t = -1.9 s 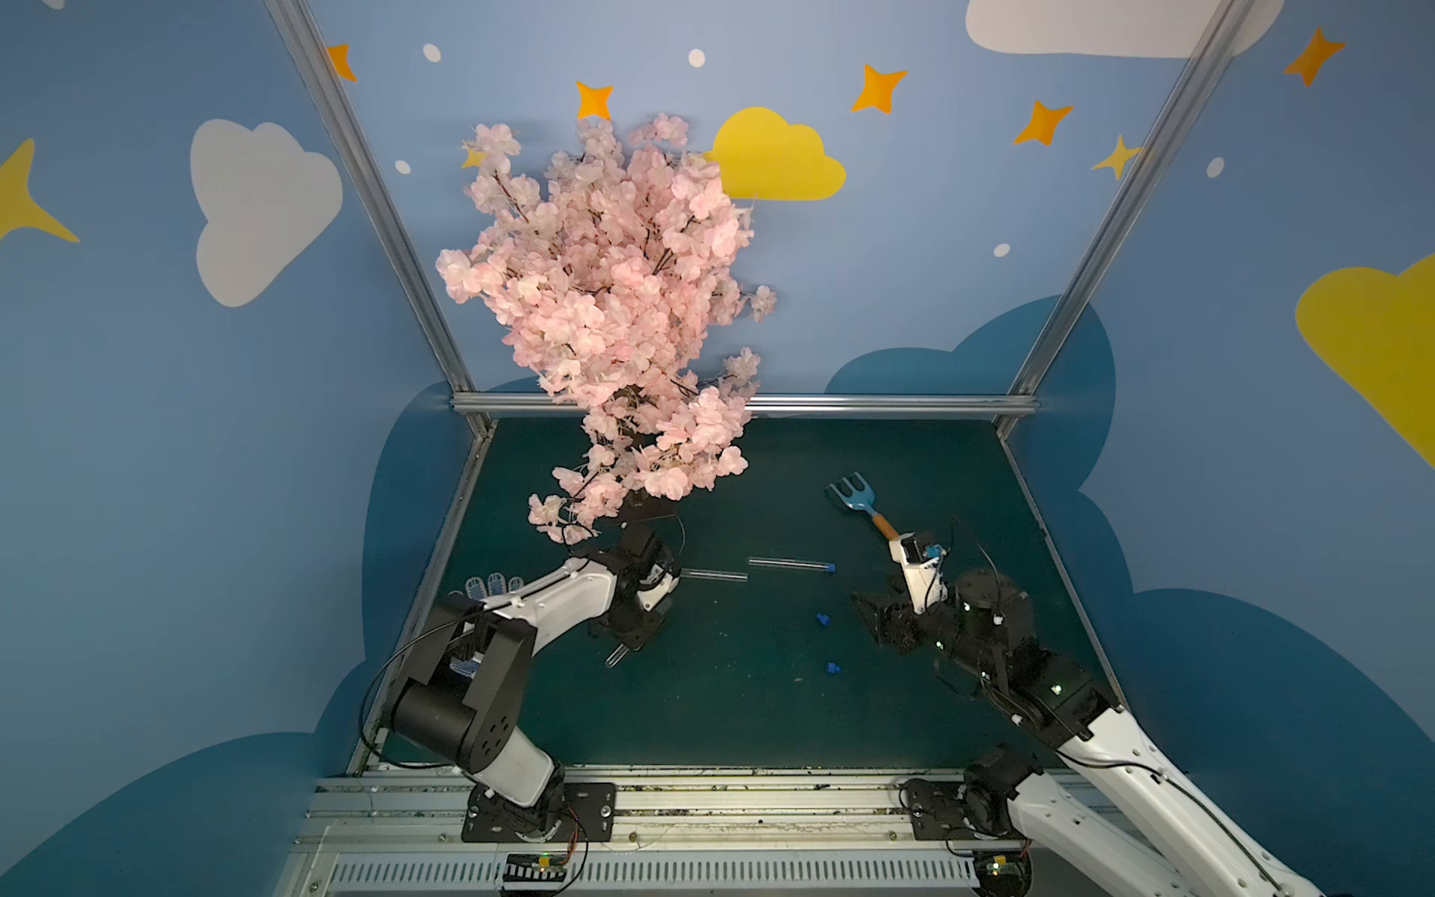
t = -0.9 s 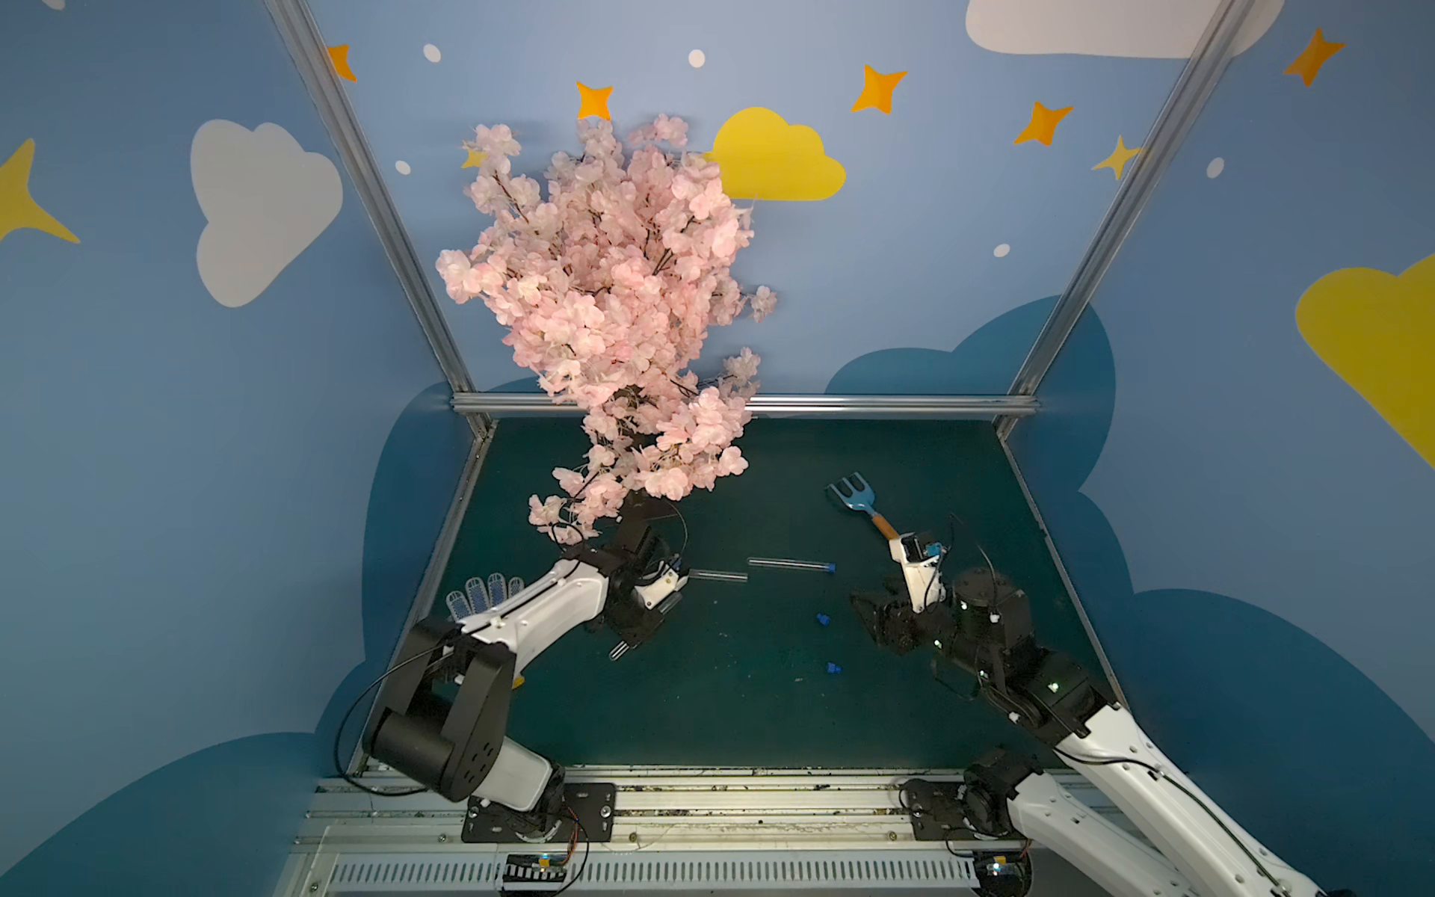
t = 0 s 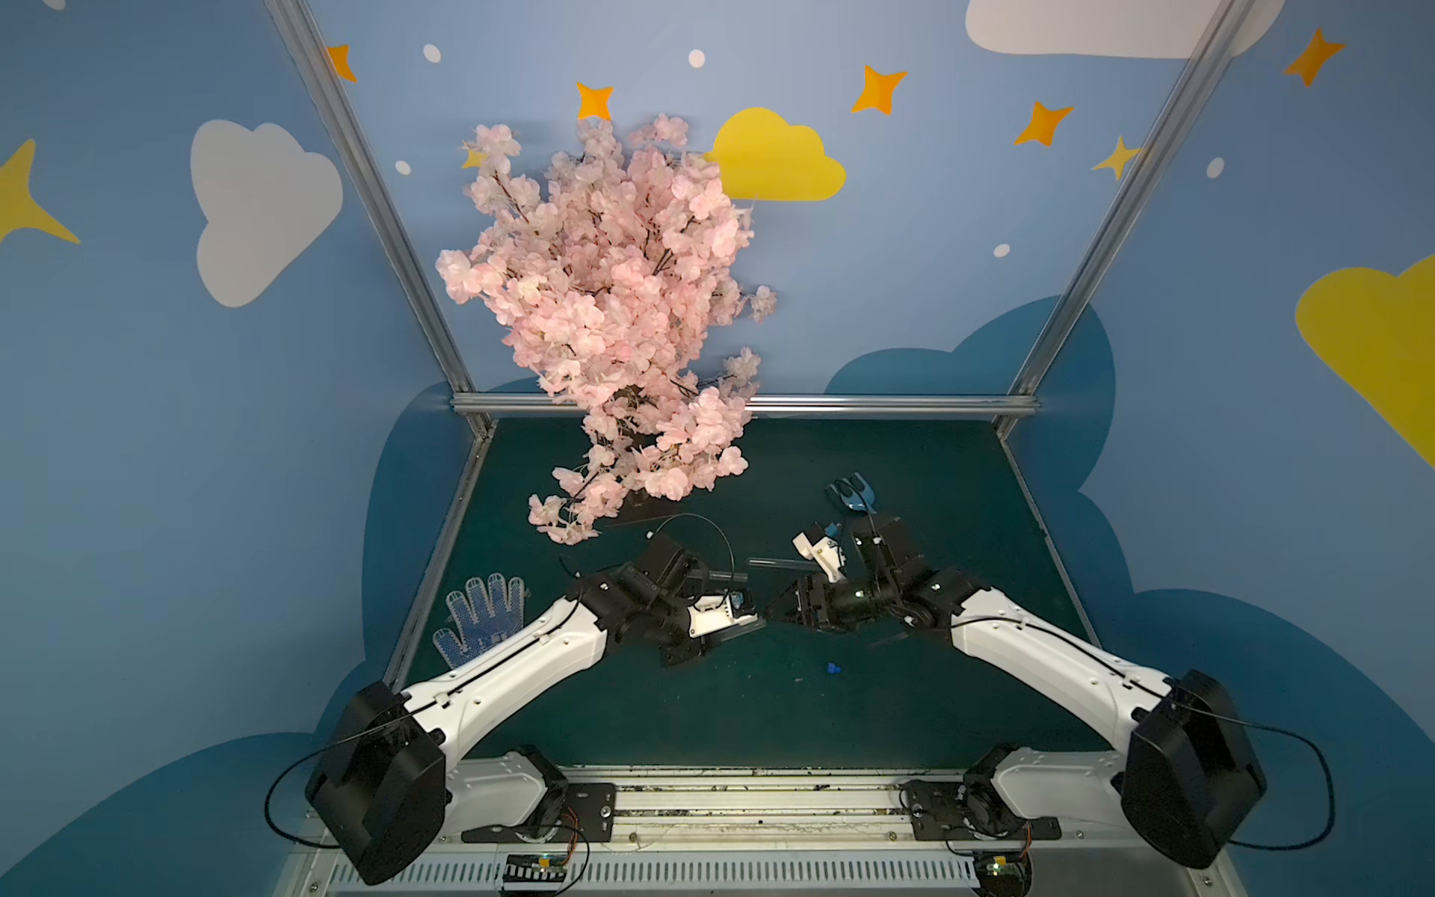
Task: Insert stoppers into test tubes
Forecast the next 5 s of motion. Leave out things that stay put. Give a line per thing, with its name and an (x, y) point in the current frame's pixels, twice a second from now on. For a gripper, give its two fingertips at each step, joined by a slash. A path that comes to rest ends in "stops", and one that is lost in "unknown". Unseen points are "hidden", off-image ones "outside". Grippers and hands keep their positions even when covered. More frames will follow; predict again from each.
right gripper: (756, 605)/(767, 623) (753, 610)/(762, 628) (753, 612)/(762, 628) (752, 612)/(760, 628) (750, 612)/(757, 627) (747, 611)/(754, 626) (751, 595)/(761, 612) (809, 588)/(818, 604) (834, 614)/(843, 636) (829, 585)/(849, 606) (825, 598)/(845, 617)

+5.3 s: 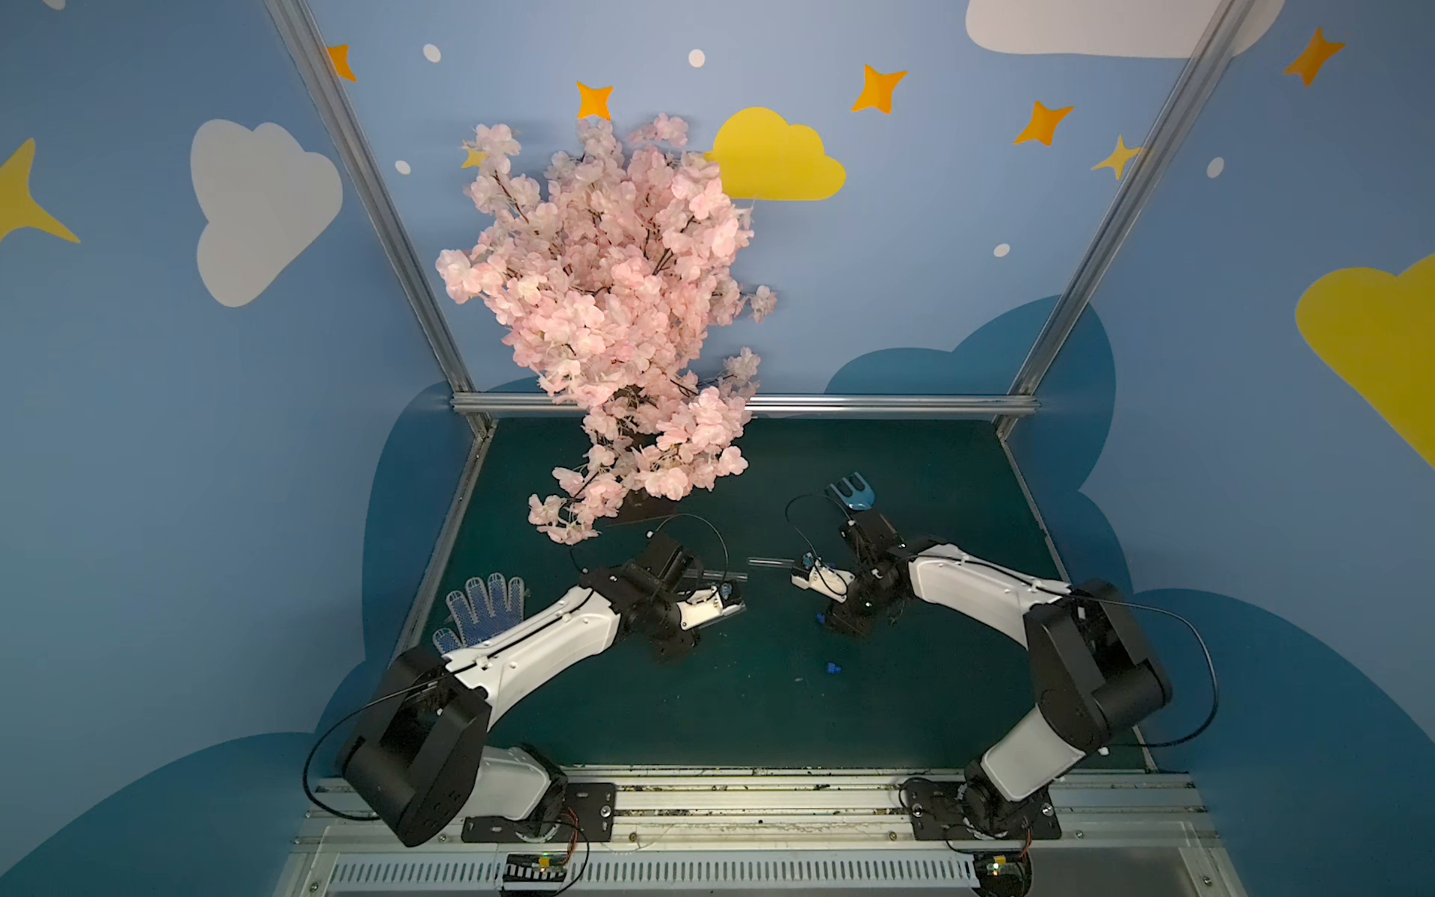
blue stopper: (823, 619) (823, 619) hidden hidden hidden hidden hidden (769, 630) stops
right gripper: (823, 614)/(841, 632) (821, 614)/(834, 630) (821, 614)/(832, 628) (818, 617)/(827, 626) (817, 617)/(826, 626) (807, 617)/(815, 626) (788, 619)/(792, 628) (771, 626)/(771, 635) stops

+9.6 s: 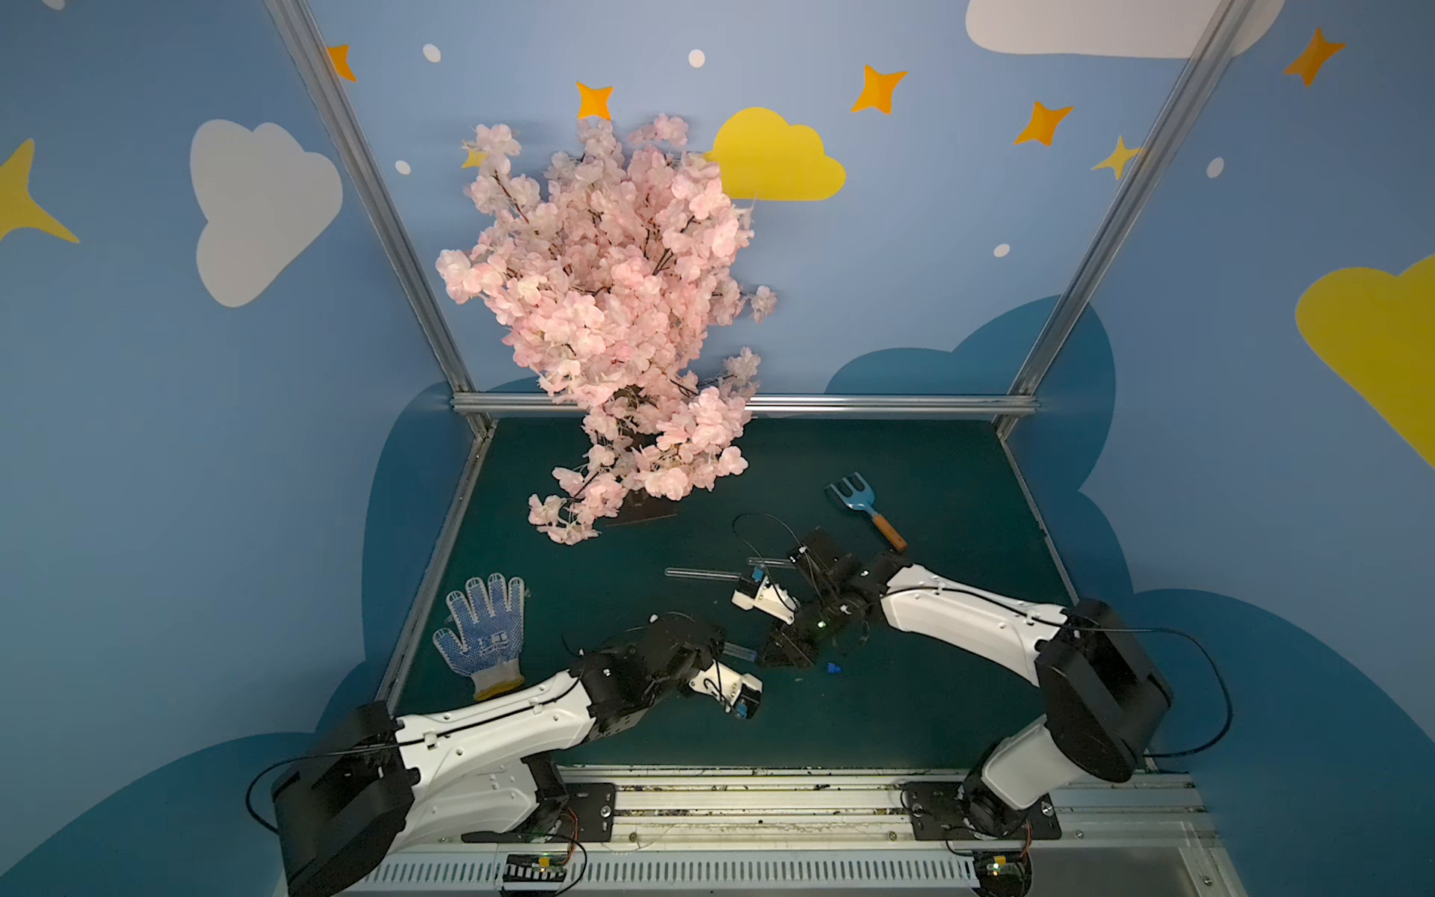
blue stopper: (760, 657) (765, 659) (773, 677) (760, 619) stops
right gripper: (762, 650)/(760, 664) (769, 646)/(767, 668) (753, 592)/(763, 613) (790, 589)/(797, 604) (780, 601)/(783, 611) stops

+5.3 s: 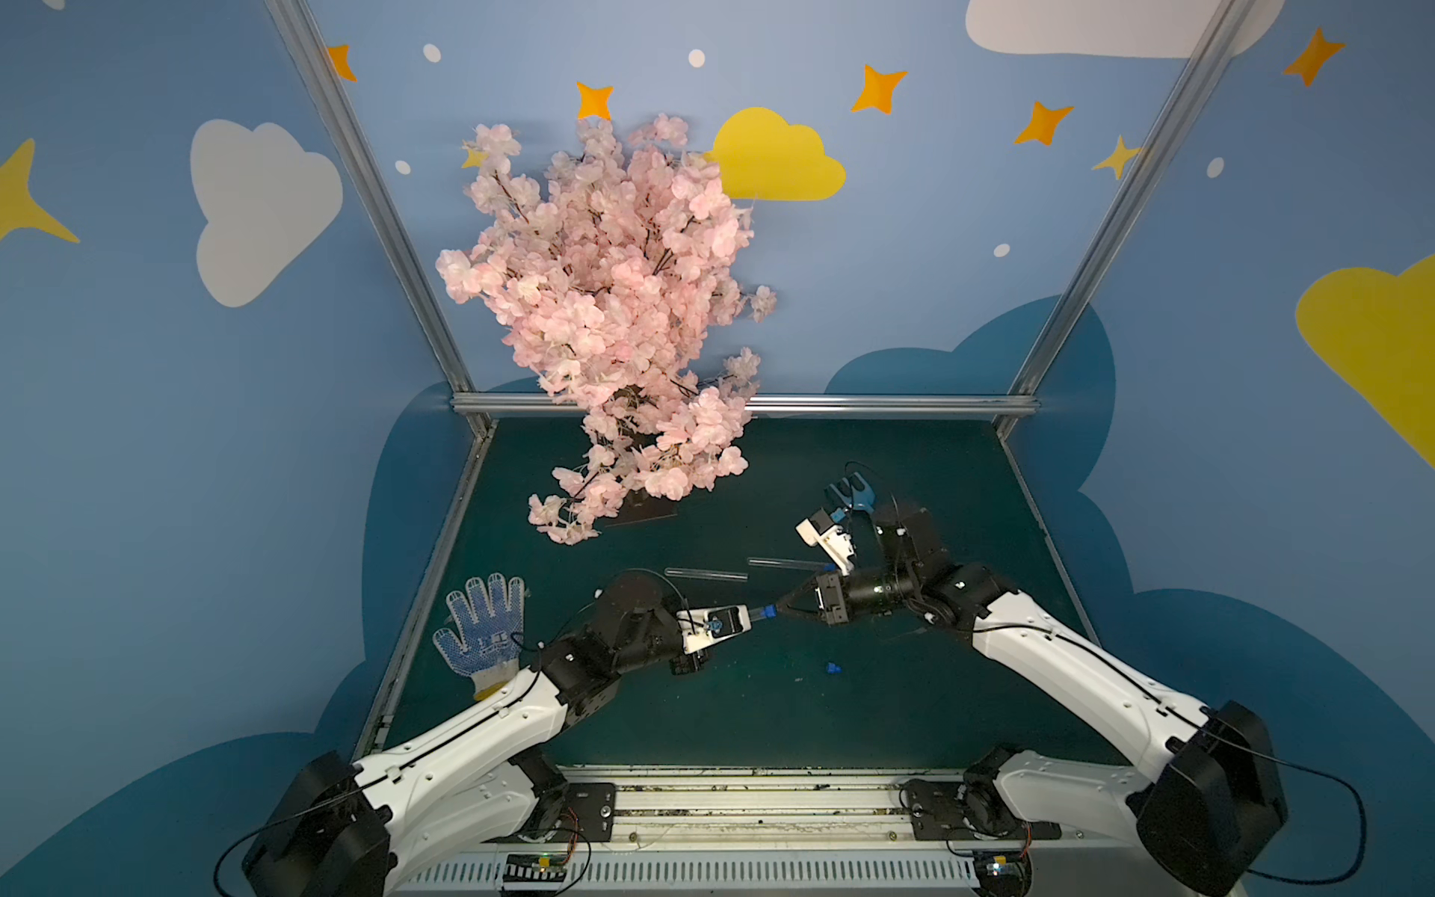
clear test tube: (715, 621) (714, 625) (710, 627) (706, 631) (705, 638) (702, 646) (697, 653) (693, 656) (688, 660) (686, 671) (685, 677)
blue stopper: (765, 612) (761, 614) (755, 614) (750, 617) (745, 621) (741, 626) (738, 632) hidden hidden hidden hidden
left gripper: (704, 619)/(706, 628) (702, 622)/(704, 631) (699, 627)/(701, 636) (695, 631)/(700, 640) (693, 639)/(698, 648) (689, 648)/(694, 657) (686, 655)/(690, 664) (683, 656)/(688, 665) (680, 659)/(685, 668) (681, 668)/(685, 677) (682, 674)/(686, 683)
right gripper: (776, 601)/(778, 608) (770, 605)/(773, 611) (764, 605)/(766, 612) (756, 609)/(758, 616) (749, 615)/(751, 621) (742, 621)/(745, 628) (737, 626)/(739, 633) (733, 629)/(735, 635) (731, 634)/(733, 640) (731, 642)/(733, 649) (731, 647)/(733, 654)

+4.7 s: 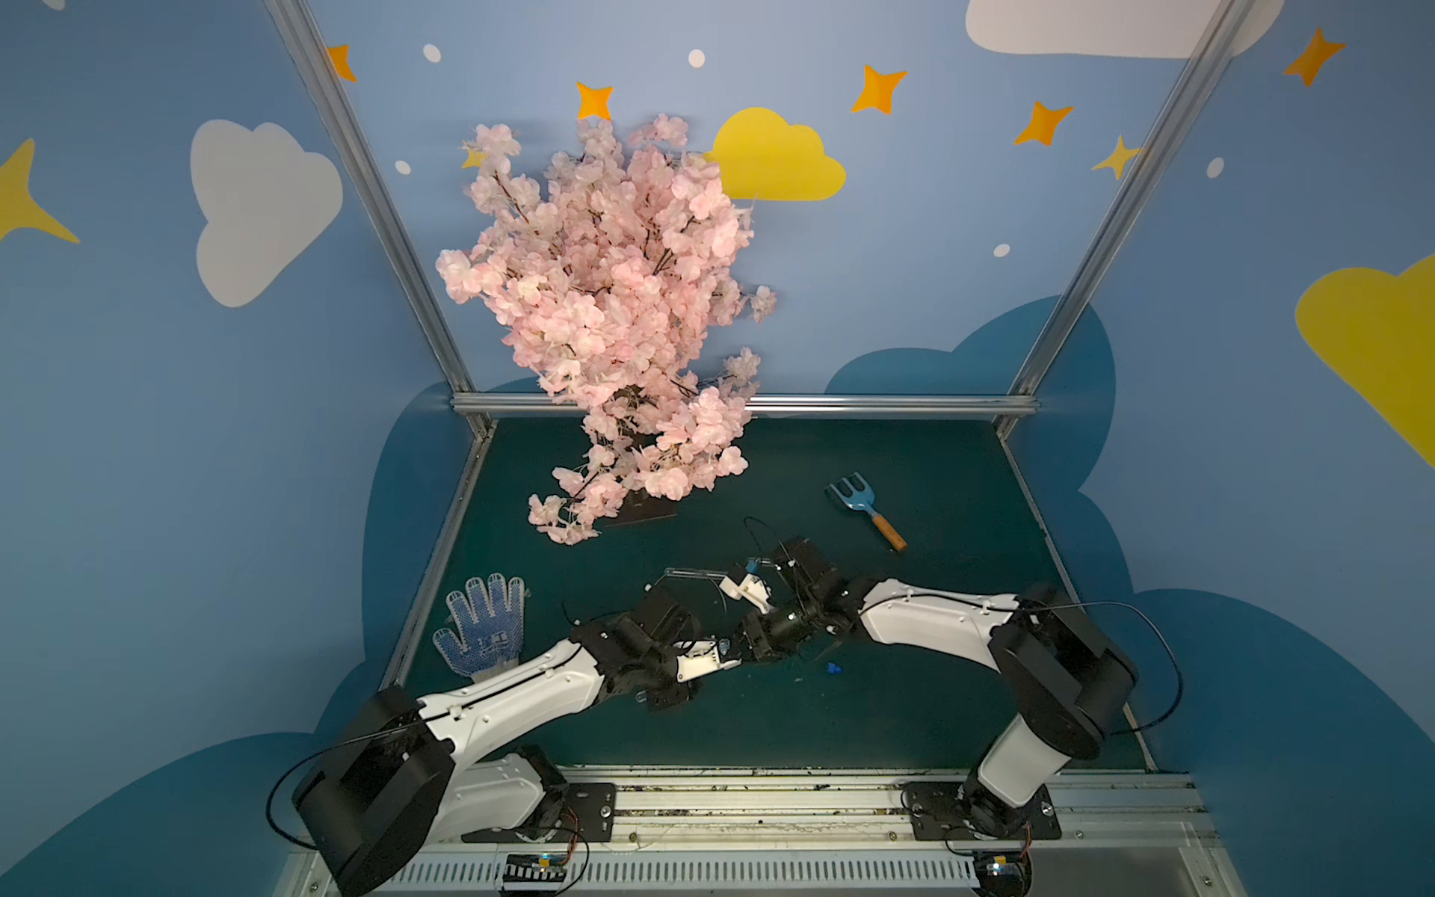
clear test tube: (686, 675) (684, 678) (683, 678) (682, 677) (685, 673) (704, 666) (720, 655) (728, 649) (735, 644) (735, 637) (726, 617)
blue stopper: hidden hidden hidden hidden hidden hidden hidden hidden hidden (778, 627) (765, 598)
left gripper: (682, 673)/(686, 682) (682, 674)/(686, 683) (683, 673)/(687, 682) (684, 670)/(688, 679) (686, 668)/(691, 676) (697, 664)/(702, 673) (709, 655)/(711, 664) (716, 649)/(718, 658) (722, 644)/(724, 653) (722, 638)/(725, 647) (716, 618)/(721, 627)
right gripper: (731, 646)/(733, 653) (731, 648)/(733, 654) (730, 647)/(732, 654) (729, 645)/(731, 652) (731, 643)/(734, 650) (744, 641)/(747, 648) (760, 635)/(762, 641) (770, 629)/(772, 636) (782, 626)/(784, 632) (797, 624)/(799, 631) (800, 621)/(801, 632)

